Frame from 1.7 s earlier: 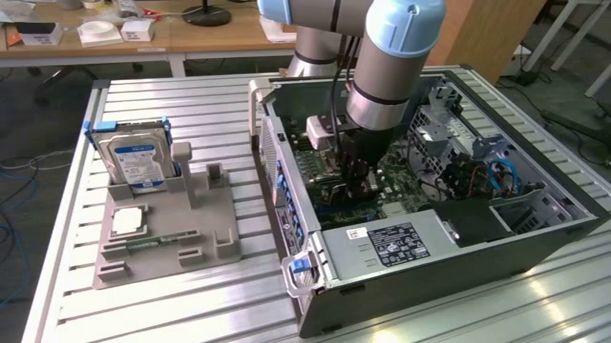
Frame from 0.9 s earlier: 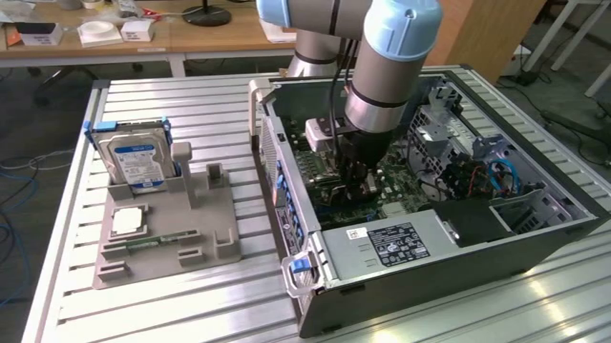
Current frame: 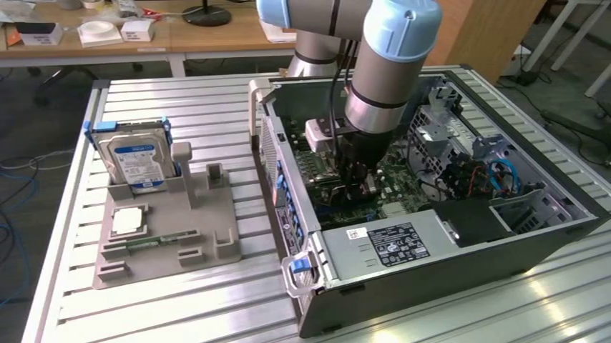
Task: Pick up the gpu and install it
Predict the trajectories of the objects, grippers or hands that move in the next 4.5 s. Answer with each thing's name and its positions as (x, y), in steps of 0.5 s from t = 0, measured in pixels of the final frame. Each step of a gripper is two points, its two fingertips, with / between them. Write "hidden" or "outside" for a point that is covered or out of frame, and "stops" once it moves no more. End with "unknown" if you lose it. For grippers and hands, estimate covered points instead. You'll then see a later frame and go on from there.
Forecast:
gripper: (342, 196)/(346, 203) (342, 196)/(345, 203) (342, 192)/(347, 203) (343, 188)/(348, 199) (344, 183)/(350, 194) (345, 180)/(351, 191) (347, 183)/(349, 188) stops

